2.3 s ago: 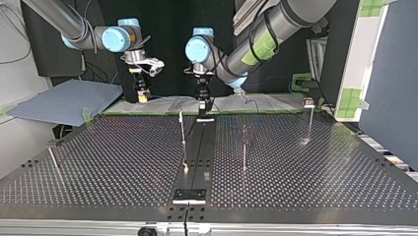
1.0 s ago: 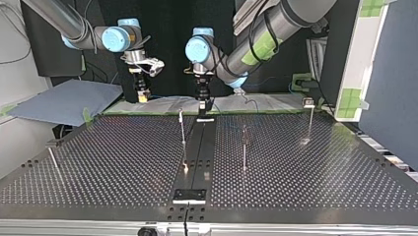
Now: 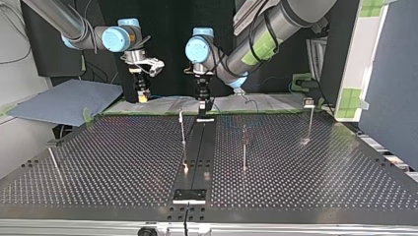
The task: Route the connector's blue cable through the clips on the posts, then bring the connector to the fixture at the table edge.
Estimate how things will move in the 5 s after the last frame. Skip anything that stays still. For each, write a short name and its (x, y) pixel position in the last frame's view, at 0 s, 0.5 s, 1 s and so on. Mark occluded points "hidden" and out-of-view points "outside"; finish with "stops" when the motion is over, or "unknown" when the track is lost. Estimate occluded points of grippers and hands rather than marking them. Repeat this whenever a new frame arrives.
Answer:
robot's left gripper: (203, 107) (203, 107) (203, 107) (205, 105) (207, 100) (207, 100) (205, 101) (203, 113) (211, 111) (209, 113) (207, 113)
robot's right gripper: (144, 97) (144, 97) (144, 97) (144, 97) (144, 97) (152, 95) (152, 95) (146, 105) (143, 106) (145, 103) (145, 103)

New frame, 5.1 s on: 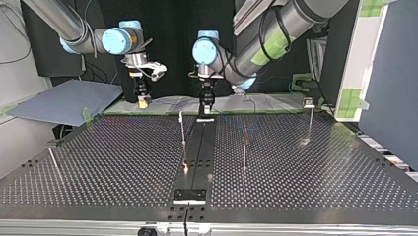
blue cable with connector: (217, 111) (215, 108) (214, 107) (211, 109) (210, 110) (209, 108) (209, 111) (210, 115) (209, 117) stops
robot's left gripper: (207, 112) (204, 107) (204, 107) (201, 108) (202, 111) (199, 110) (200, 115) (200, 117) (201, 122) (201, 126) (202, 126)
robot's right gripper: (145, 103) (142, 99) (141, 100) (134, 105) (131, 108) (131, 108) (131, 109) (131, 109) (130, 111) (126, 113) (125, 115)

